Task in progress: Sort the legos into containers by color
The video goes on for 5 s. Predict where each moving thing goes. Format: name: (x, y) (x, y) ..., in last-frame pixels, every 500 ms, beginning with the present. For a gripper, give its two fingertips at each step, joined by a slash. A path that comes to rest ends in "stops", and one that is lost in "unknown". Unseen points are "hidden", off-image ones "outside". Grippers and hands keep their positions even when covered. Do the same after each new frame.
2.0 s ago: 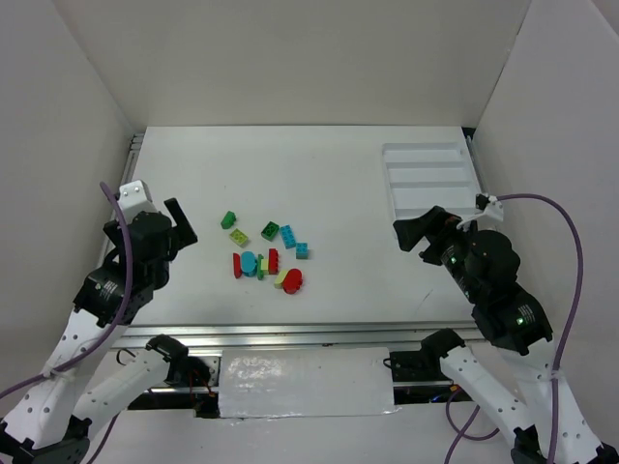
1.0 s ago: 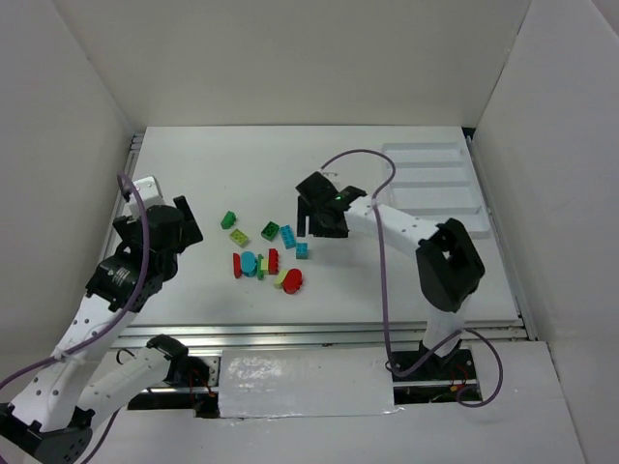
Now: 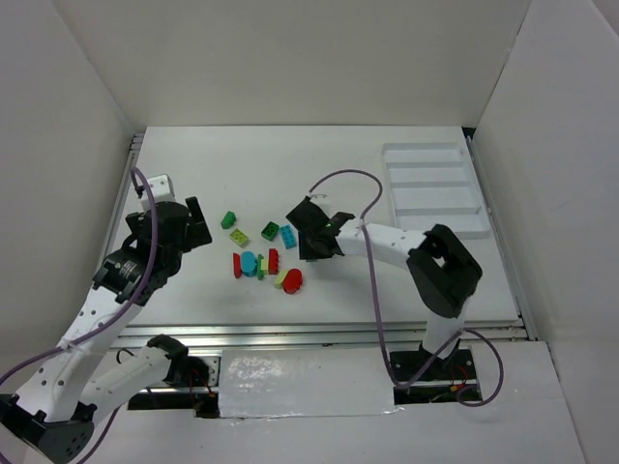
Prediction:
small cyan sloped brick: hidden (318, 254) (324, 246) (325, 245) (326, 248) (325, 249) (325, 249) (326, 250) (330, 247) (363, 215) (414, 215)
small green square brick: hidden (313, 260) (320, 249) (322, 248) (322, 251) (321, 251) (319, 251) (316, 252) (312, 253) (302, 247) (283, 242)
robot's left gripper: (162, 234)/(200, 224) (269, 238)/(283, 248) (283, 235)/(295, 268) (306, 229)/(323, 267) (320, 231)/(332, 259) (323, 237)/(332, 260) (321, 242)/(328, 259) (319, 245)/(325, 262) (316, 245)/(322, 262) (305, 237)/(313, 253) (288, 233)/(300, 244)
robot's right gripper: (306, 254)/(317, 253) (309, 260)/(315, 254) (319, 247)/(322, 246) (321, 245)/(323, 246) (319, 251)/(321, 253) (319, 250)/(320, 252) (321, 246)/(324, 249) (324, 245)/(326, 246) (323, 246)/(325, 247) (353, 221)/(357, 224) (417, 208)/(424, 215)

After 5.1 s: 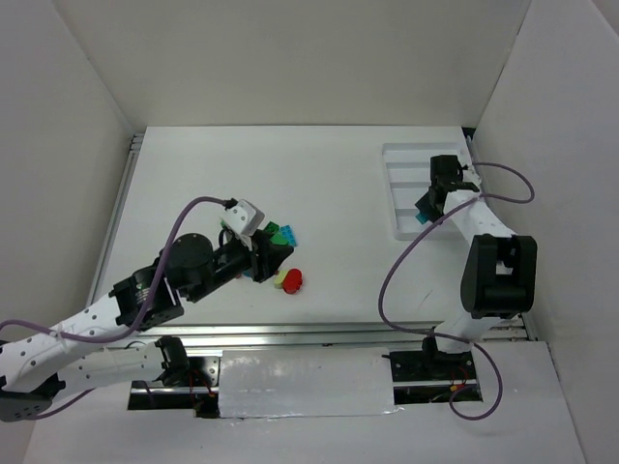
small green square brick: (280, 241) (280, 251) (290, 257) (301, 275) (309, 276) (313, 268) (355, 218) (386, 188) hidden (404, 200) hidden
robot's left gripper: (280, 237)/(292, 247) (280, 247)/(291, 256) (293, 251)/(303, 262) (306, 267)/(311, 284) (315, 268)/(319, 285) (313, 256)/(321, 290) (254, 219)/(289, 235) (218, 237)/(255, 249) (218, 252)/(252, 266) (220, 252)/(254, 267) (173, 252)/(212, 247)
robot's right gripper: (424, 211)/(431, 218) (424, 213)/(438, 225) (362, 196)/(383, 209) (315, 255)/(320, 257) (306, 268)/(312, 270) (301, 273)/(305, 274) (349, 212)/(358, 217) (401, 189)/(410, 195) (403, 186)/(411, 192) (397, 186)/(417, 198) (312, 183)/(343, 185)

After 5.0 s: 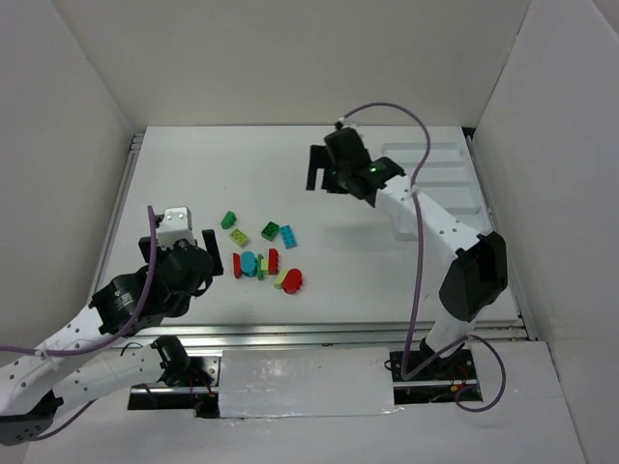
long cyan brick: (287, 237) (287, 237) (287, 237) (314, 227) (405, 198) (443, 208) (446, 216) (442, 222) stops
robot's left gripper: (173, 252)/(212, 247) (168, 251)/(208, 246) (173, 250)/(213, 247) (174, 249)/(214, 247) (177, 248)/(216, 247) (178, 248)/(217, 247) (179, 248)/(219, 248) (178, 248)/(217, 248) (146, 259)/(184, 244) (126, 263)/(160, 244) (137, 257)/(174, 242)
robot's right gripper: (311, 183)/(342, 186) (285, 233)/(309, 229) (280, 240)/(299, 235) (298, 242)/(308, 240) (405, 195)/(414, 202) (447, 205)/(453, 214) (444, 209)/(452, 221) (432, 200)/(446, 217) (297, 214)/(322, 216) (229, 260)/(260, 251) (228, 263)/(257, 254)

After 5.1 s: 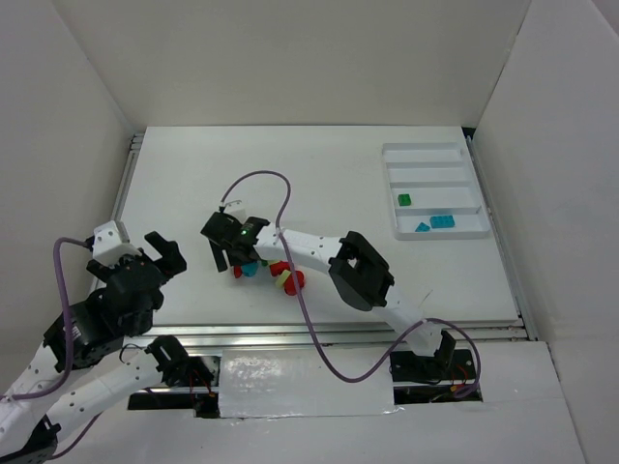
cyan oval brick: (249, 264) (253, 269) (272, 267) (300, 262) (310, 258) (314, 254) (317, 262) (320, 276) (328, 266) (367, 230) (428, 208)
red curved brick: (237, 265) (241, 271) (263, 272) (293, 271) (301, 267) (304, 266) (304, 272) (303, 283) (298, 276) (268, 264) (236, 271)
robot's left gripper: (137, 257)/(173, 241) (137, 257)/(173, 241) (180, 251)/(213, 242) (270, 252)/(289, 244) (298, 258)/(308, 255) (302, 258)/(310, 258) (300, 257)/(305, 265) (305, 270)/(306, 280) (302, 266)/(306, 276) (257, 238)/(268, 245) (225, 257)/(237, 263)
robot's right gripper: (228, 265)/(257, 255) (234, 267)/(256, 260) (254, 257)/(274, 244) (291, 268)/(309, 250) (297, 264)/(317, 249) (293, 271)/(319, 250) (323, 269)/(332, 247) (324, 284)/(319, 263) (320, 271)/(319, 263) (364, 204)/(371, 208) (437, 193)/(442, 203)

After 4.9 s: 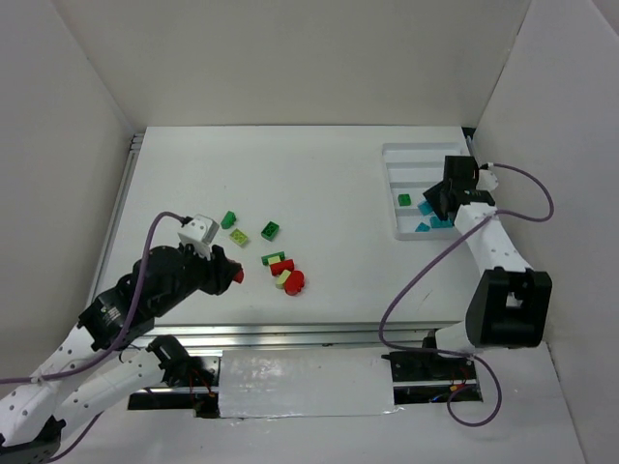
cyan oval brick: (428, 206) (425, 215) (416, 219) (407, 222) hidden hidden hidden (407, 222) stops
red curved brick: (236, 272) (236, 271) (238, 270) (247, 266) (269, 263) (288, 261) (294, 250) (365, 177) (407, 164) (414, 165) (416, 169)
robot's left gripper: (227, 259)/(240, 265) (227, 258)/(240, 264) (229, 257)/(242, 263) (234, 256)/(246, 262) (275, 248)/(280, 255) (286, 249)/(289, 257) (280, 243)/(291, 258) (182, 222)/(216, 216) (184, 249)/(220, 249) (191, 248)/(227, 251) (193, 248)/(228, 252)
robot's right gripper: (430, 198)/(436, 208) (428, 205)/(433, 215) (415, 205)/(424, 222) (384, 189)/(401, 207) (302, 276)/(299, 256) (289, 280)/(285, 264) (286, 272)/(284, 264) (349, 186)/(357, 192) (406, 163)/(411, 171) (408, 161)/(413, 169) (404, 157)/(414, 176)

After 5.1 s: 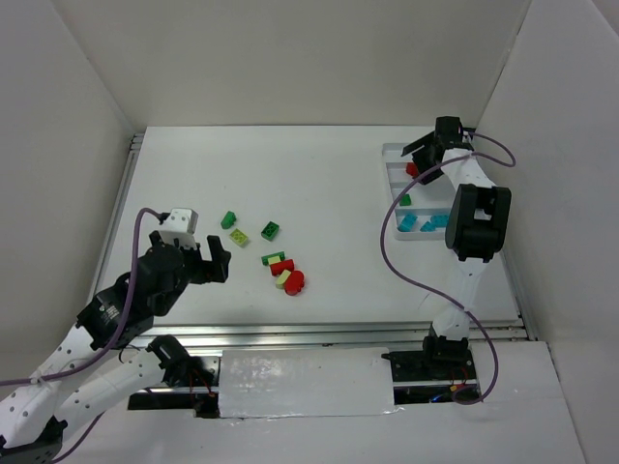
robot's left gripper: (193, 248)/(229, 252) (166, 252)/(204, 245) (159, 253)/(197, 244) (158, 253)/(196, 244) (157, 253)/(194, 244) (156, 253)/(194, 244) (157, 254)/(194, 245) (217, 251)/(248, 248) (276, 271)/(295, 266) (295, 276)/(300, 275) (292, 269)/(299, 272)
robot's right gripper: (403, 156)/(414, 177) (307, 162)/(336, 171) (283, 254)/(316, 259) (277, 271)/(308, 276) (282, 276)/(309, 281) (283, 279)/(307, 282) (285, 281)/(307, 284) (279, 304)/(297, 290) (282, 296)/(296, 273) (280, 285)/(295, 262) (283, 287)/(299, 258)

